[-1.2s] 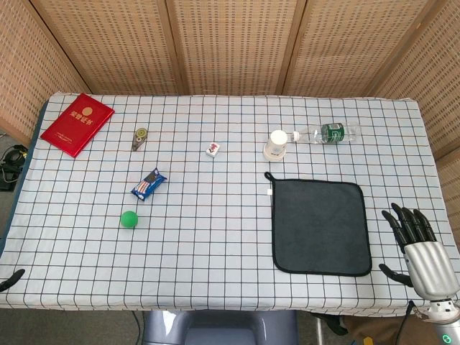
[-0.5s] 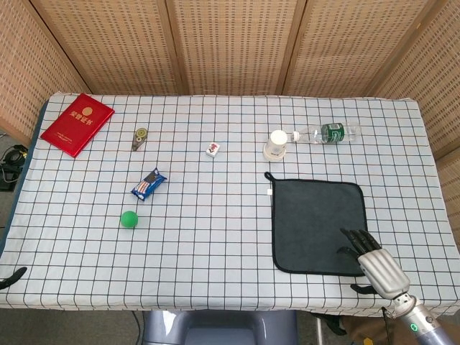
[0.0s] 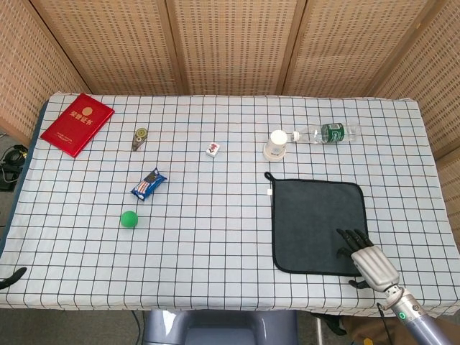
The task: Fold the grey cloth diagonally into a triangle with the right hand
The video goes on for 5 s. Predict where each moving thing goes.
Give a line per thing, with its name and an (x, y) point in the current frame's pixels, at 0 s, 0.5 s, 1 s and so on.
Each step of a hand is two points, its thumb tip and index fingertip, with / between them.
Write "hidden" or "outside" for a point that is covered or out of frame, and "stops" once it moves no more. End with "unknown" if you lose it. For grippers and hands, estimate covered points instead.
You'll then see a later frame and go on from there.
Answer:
grey cloth with yellow underside: (320, 226) (320, 226) (320, 226) (319, 225) (319, 224) (315, 221) (308, 216) (305, 213) (304, 210) stops
left robot hand: (25, 269)/(0, 222) (26, 270)/(0, 223) (26, 270)/(0, 224) (27, 271)/(0, 224) (26, 271)/(0, 224) (27, 269)/(0, 222) (28, 265)/(0, 219) (26, 261)/(0, 215) stops
right robot hand: (350, 282)/(338, 229) (353, 279)/(343, 227) (352, 272)/(345, 226) (351, 264)/(345, 224) (347, 257)/(340, 218) (332, 243)/(323, 205) (310, 222)/(298, 186) (297, 207)/(286, 173) (290, 200)/(280, 167) (286, 200)/(274, 163) (294, 209)/(278, 165)

